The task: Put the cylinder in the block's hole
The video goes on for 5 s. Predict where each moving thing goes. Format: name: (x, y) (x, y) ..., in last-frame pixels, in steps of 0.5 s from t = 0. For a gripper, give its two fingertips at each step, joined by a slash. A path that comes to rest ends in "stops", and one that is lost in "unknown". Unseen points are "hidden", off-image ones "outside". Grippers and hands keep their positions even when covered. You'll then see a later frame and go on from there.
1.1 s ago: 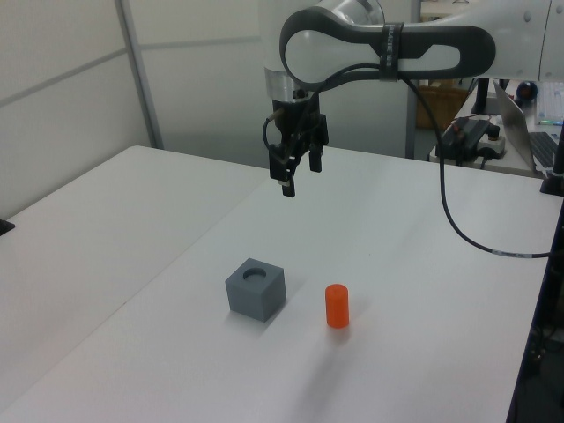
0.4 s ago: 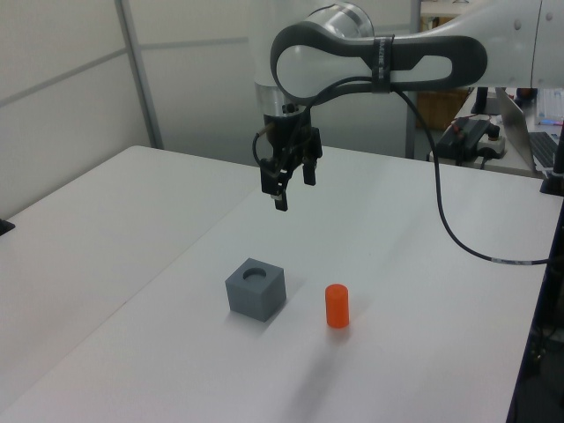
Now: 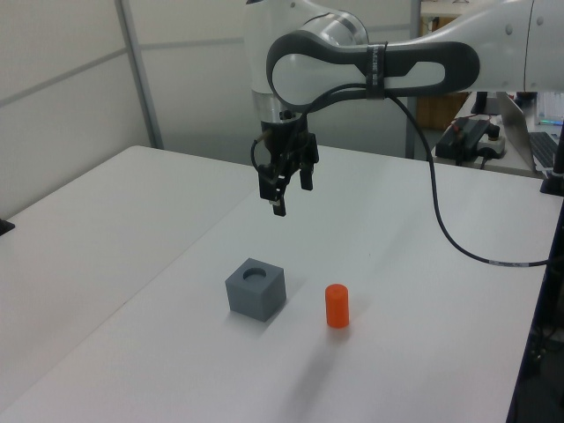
orange cylinder: (337, 306) (337, 306) (337, 306) (337, 306) (337, 306) (330, 294) (303, 253) (281, 246) (265, 254) (259, 262) (256, 265)
gripper: (306, 190)/(281, 213) (298, 218)/(274, 242) (312, 258)/(293, 285) (334, 275)/(320, 305) (345, 291)/(336, 314) (342, 289)/(336, 305) (312, 237)/(304, 251) (291, 237)/(281, 251) (274, 242)/(264, 255) (269, 255)/(258, 268) (270, 252)/(254, 271)

